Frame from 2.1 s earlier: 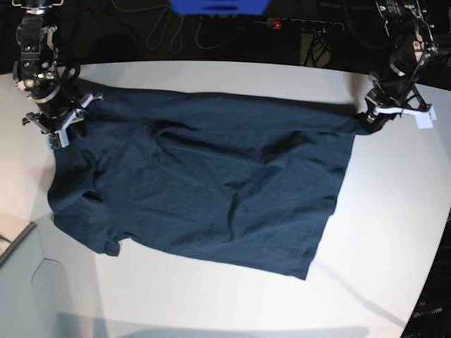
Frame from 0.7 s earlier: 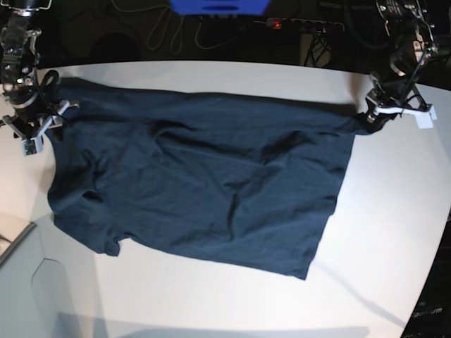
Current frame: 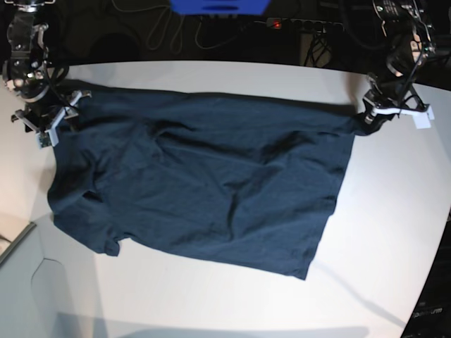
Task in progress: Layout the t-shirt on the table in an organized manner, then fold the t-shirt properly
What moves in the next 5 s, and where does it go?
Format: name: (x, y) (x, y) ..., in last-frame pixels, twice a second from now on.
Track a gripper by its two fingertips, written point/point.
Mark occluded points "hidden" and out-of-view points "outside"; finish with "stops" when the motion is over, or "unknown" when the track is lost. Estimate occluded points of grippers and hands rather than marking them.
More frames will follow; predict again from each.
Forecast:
dark blue t-shirt: (201, 177) (202, 177) (200, 180) (197, 185) (195, 178) (207, 195) (218, 225) (213, 228) (211, 215) (220, 204) (220, 204)
robot's left gripper: (369, 129)/(369, 129) (369, 129)/(369, 129) (369, 128)/(369, 129) (371, 128)/(371, 129) (348, 125)/(348, 126) (322, 151)/(322, 152) (343, 226)/(342, 227) (355, 197)/(355, 198) (401, 156)/(401, 156) (407, 158)/(406, 159) (405, 156)/(405, 156)
robot's right gripper: (77, 128)/(57, 134) (84, 124)/(72, 128) (77, 131)/(76, 131) (34, 141)/(33, 141) (70, 113)/(69, 113) (82, 172)/(81, 172) (100, 226)/(99, 226) (58, 177)/(57, 177) (46, 135)/(45, 135) (69, 133)/(68, 133) (122, 109)/(100, 116)

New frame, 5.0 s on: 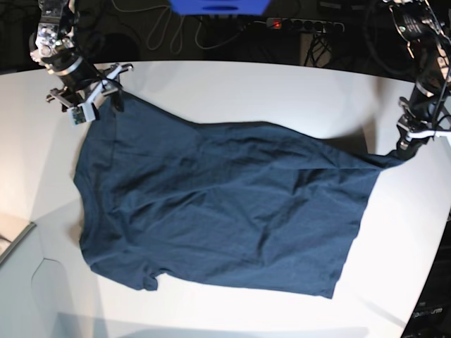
dark blue t-shirt: (220, 204) (220, 204) (220, 204) (220, 207) (218, 220) (207, 272) (199, 293) (215, 234) (217, 205) (218, 185) (222, 175)
robot's left gripper: (405, 156)/(405, 156) (405, 154)/(404, 154) (402, 148)/(401, 149) (400, 142)/(400, 142) (375, 224)/(375, 225) outside outside (397, 198)/(397, 199) (396, 138)/(396, 138) (411, 121)/(411, 121) (412, 111)/(412, 112)
robot's right gripper: (121, 110)/(101, 117) (131, 95)/(110, 102) (130, 101)/(117, 105) (110, 99)/(109, 99) (100, 188)/(99, 189) (47, 334)/(46, 334) (45, 316)/(44, 316) (75, 174)/(74, 174) (84, 104)/(83, 104) (88, 75)/(87, 76) (90, 67)/(89, 67)

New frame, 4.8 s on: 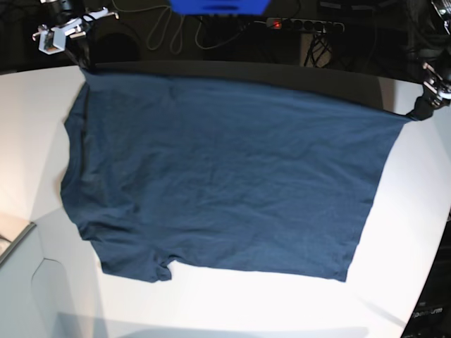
dark blue t-shirt: (223, 175) (220, 177) (219, 168) (218, 168) (218, 168) (209, 180) (202, 191) (202, 191) (202, 191) (200, 187) (197, 184)
robot's left gripper: (421, 116)/(421, 116) (403, 115)/(402, 116) (404, 113)/(404, 113) (404, 114)/(404, 115) (403, 114)/(403, 114) (395, 125)/(395, 125) (375, 131)/(375, 131) (374, 122)/(374, 122) stops
robot's right gripper: (89, 67)/(88, 67) (91, 78)/(90, 78) (105, 48)/(89, 50) (95, 57)/(70, 61) (107, 85)/(85, 86) (83, 130)/(63, 129) (75, 122)/(53, 123) (85, 122)/(61, 122) (89, 118)/(65, 119) (94, 109)/(81, 110) (61, 120)/(59, 120)

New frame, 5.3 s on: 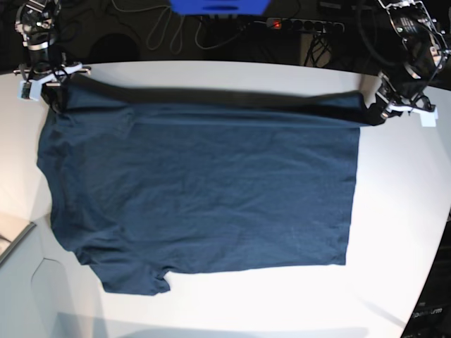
dark blue t-shirt: (196, 183) (195, 179) (195, 177) (195, 178) (195, 179) (196, 183) (197, 188) (197, 192) (196, 193) (194, 184) (194, 177)
robot's left gripper: (374, 121)/(373, 122) (376, 122)/(376, 122) (378, 119)/(378, 120) (378, 119)/(378, 120) (378, 119)/(378, 120) (384, 116)/(383, 117) (376, 129)/(375, 129) (385, 138)/(384, 138) (383, 129)/(382, 130) (384, 115)/(383, 115) (390, 106)/(390, 106)
robot's right gripper: (61, 110)/(59, 110) (67, 93)/(58, 93) (81, 100)/(60, 101) (76, 100)/(74, 100) (56, 107)/(55, 107) (40, 112)/(39, 112) (62, 166)/(61, 166) (58, 181)/(57, 181) (32, 140)/(31, 141) (47, 90)/(46, 90) (63, 69)/(62, 69)

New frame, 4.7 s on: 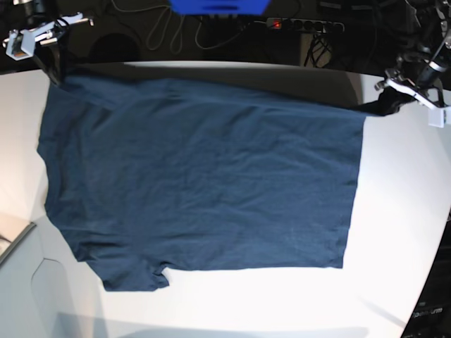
dark blue t-shirt: (193, 177) (195, 177) (195, 191) (197, 184) (198, 187) stops
robot's left gripper: (384, 110)/(383, 111) (391, 107)/(390, 107) (388, 133)/(387, 134) (374, 128)/(373, 128) (376, 136)/(375, 136) (378, 151)/(377, 151) (376, 156)/(375, 156) (380, 151)/(356, 158) (376, 119)/(348, 131) (359, 131)/(339, 139) (350, 137)/(348, 137)
robot's right gripper: (60, 79)/(59, 79) (59, 76)/(58, 76) (47, 128)/(46, 128) (76, 166)/(75, 166) (91, 195)/(90, 195) (93, 209)/(92, 210) (97, 208)/(96, 208) (91, 183)/(68, 190) (98, 145)/(74, 153) (71, 134)/(47, 139) (78, 122)/(56, 125)

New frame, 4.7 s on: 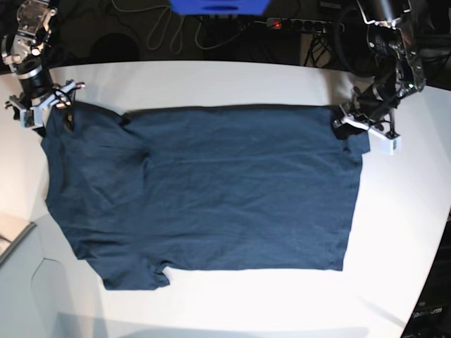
dark blue t-shirt: (199, 190) (201, 190) (203, 191) (205, 191) stops
robot's left gripper: (346, 132)/(339, 135) (355, 138)/(354, 139) (357, 143)/(356, 143) (357, 143)/(356, 143) (364, 144)/(363, 144) (364, 144)/(363, 145) (373, 134)/(354, 141) (379, 141)/(359, 148) (373, 149)/(367, 151) (370, 162)/(370, 163) (378, 189)/(377, 189)
robot's right gripper: (71, 129)/(47, 134) (77, 121)/(55, 125) (90, 121)/(67, 126) (78, 132)/(75, 133) (70, 145)/(67, 145) (81, 130)/(58, 136) (89, 114)/(67, 119) (89, 116)/(67, 121) stops

